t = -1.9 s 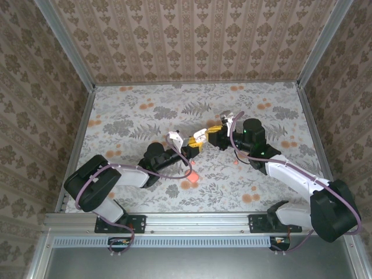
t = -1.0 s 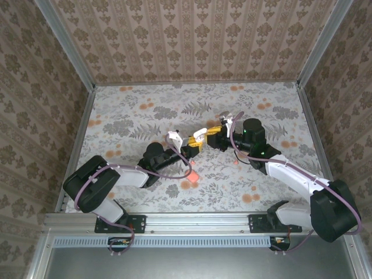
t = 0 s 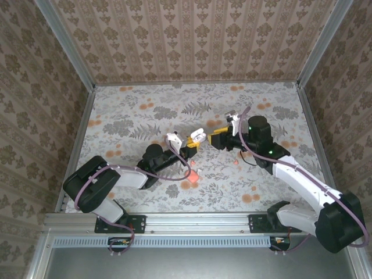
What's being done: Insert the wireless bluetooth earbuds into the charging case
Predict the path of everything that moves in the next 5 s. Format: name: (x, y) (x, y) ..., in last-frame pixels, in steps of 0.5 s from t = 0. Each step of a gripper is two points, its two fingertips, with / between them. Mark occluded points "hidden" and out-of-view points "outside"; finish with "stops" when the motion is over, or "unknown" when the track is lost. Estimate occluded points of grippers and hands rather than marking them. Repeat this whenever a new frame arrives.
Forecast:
white charging case: (198, 136) (182, 135) (166, 134) (159, 135) (156, 136) (160, 139) (172, 140) (184, 141) stops
white earbud: (199, 171) (199, 171) (199, 171) (200, 171) (200, 171) (199, 168) (193, 154) (186, 140) stops
robot's left gripper: (197, 140)/(199, 143) (183, 136)/(186, 138) (164, 138)/(167, 139) (155, 140)/(158, 141) (155, 142)/(158, 143) (159, 145)/(162, 147) (175, 149)/(177, 151) (183, 145)/(185, 148) stops
robot's right gripper: (208, 136)/(214, 132) (205, 151)/(212, 149) (199, 163)/(207, 163) (196, 170)/(204, 169) (198, 171)/(204, 171) (198, 168)/(203, 168) (194, 144)/(198, 143) (188, 134)/(191, 132) (188, 135)/(191, 133) (190, 136)/(193, 135) (189, 138)/(195, 134)

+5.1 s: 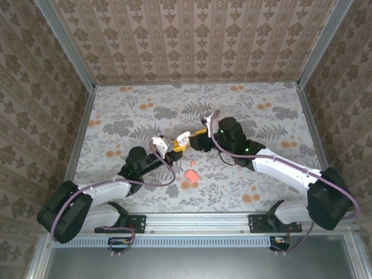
white charging case: (184, 139) (186, 141) (189, 143) (189, 145) (189, 145) (189, 145) (189, 144) (184, 143) (178, 141) (172, 140) (171, 141)
white earbud: (187, 139) (191, 140) (195, 141) (197, 142) (197, 143) (196, 143) (198, 155) hidden hidden hidden hidden
robot's left gripper: (183, 143)/(185, 146) (185, 145)/(186, 147) (188, 147)/(189, 150) (188, 149)/(189, 152) (188, 149)/(189, 152) (188, 148)/(189, 151) (188, 148)/(189, 151) (183, 141)/(185, 144) (176, 142)/(178, 145) (171, 144)/(173, 147) (169, 146)/(172, 149)
robot's right gripper: (189, 138)/(196, 134) (196, 131)/(203, 125) (204, 149)/(209, 135) (201, 154)/(203, 140) (198, 154)/(199, 142) (198, 154)/(199, 144) (198, 151)/(199, 142) (201, 148)/(203, 140) (209, 166)/(211, 157) (208, 171)/(207, 164) (208, 174)/(207, 168)

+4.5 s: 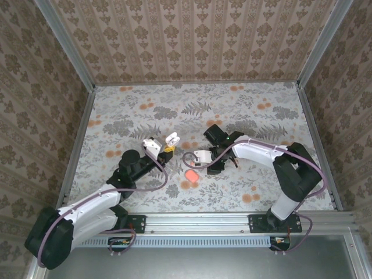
white charging case: (172, 140) (171, 141) (170, 142) (176, 145) (187, 141) (188, 138) stops
white earbud: hidden hidden hidden (201, 153) (196, 137) (195, 135) (194, 135) (194, 135) (195, 135) (196, 135) (199, 135)
robot's left gripper: (171, 144)/(173, 147) (169, 146)/(172, 149) (169, 146)/(172, 148) (174, 148)/(176, 151) (185, 146)/(187, 148) (188, 143)/(190, 145) stops
robot's right gripper: (208, 171)/(207, 164) (208, 174)/(207, 168) (208, 172)/(208, 170) (202, 155)/(202, 153) (197, 138)/(197, 137) (195, 135)/(196, 134) (195, 136)/(195, 134) (196, 134)/(196, 132) (196, 135)/(197, 133) (197, 137)/(199, 132) (201, 137)/(205, 128)

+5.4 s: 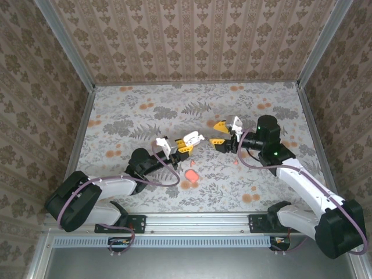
robot's right gripper: (210, 140)/(214, 128) (207, 144)/(208, 137) (205, 144)/(205, 141) (204, 144)/(204, 141) (203, 143)/(203, 141) (202, 143)/(202, 141) (201, 141)/(201, 138) (199, 142)/(199, 140) stops

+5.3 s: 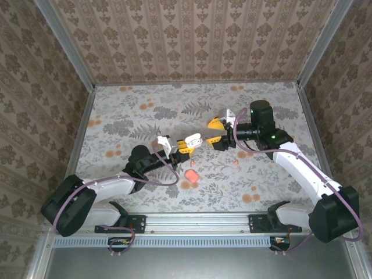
white charging case: (194, 141) (194, 142) (195, 143) (191, 143) (176, 135) (166, 137) (163, 141) (160, 141) (159, 142) hidden hidden
robot's left gripper: (192, 145)/(194, 148) (193, 148)/(195, 151) (193, 147)/(194, 150) (190, 143)/(191, 146) (172, 138)/(174, 139) (164, 139)/(166, 138) (162, 142)/(164, 140) (158, 143)/(161, 141) (147, 145)/(155, 142) (175, 146)/(186, 151) (185, 164)/(196, 174)
robot's right gripper: (206, 141)/(208, 128) (201, 149)/(201, 134) (199, 152)/(197, 140) (204, 150)/(204, 139) (206, 140)/(212, 133) (208, 142)/(216, 138) (206, 144)/(214, 141) (205, 145)/(214, 142) (206, 144)/(216, 141) (221, 141)/(232, 140) (233, 143)/(244, 143)

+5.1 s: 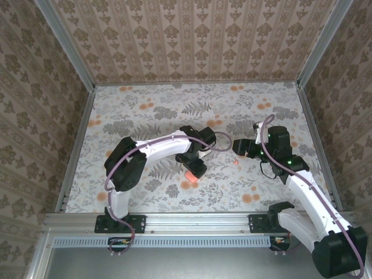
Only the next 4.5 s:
pink charging case: (192, 176) (192, 176) (191, 175) (189, 175) hidden (194, 166) (196, 165) (197, 165) (200, 160) (205, 152)
robot's left gripper: (185, 164)/(197, 175) (186, 168)/(198, 179) (185, 172)/(196, 182) (185, 172)/(193, 180) (188, 165)/(194, 175) (192, 158)/(197, 169) (194, 157)/(198, 168) (194, 157)/(199, 167) (192, 154)/(199, 168) (193, 157)/(196, 171)
robot's right gripper: (233, 143)/(245, 143) (233, 143)/(244, 144) (234, 143)/(245, 144) (234, 143)/(245, 144) (228, 151)/(237, 153) (205, 161)/(212, 163) (197, 160)/(202, 162) (196, 163)/(198, 163) (199, 161)/(200, 160) (209, 158)/(210, 155)

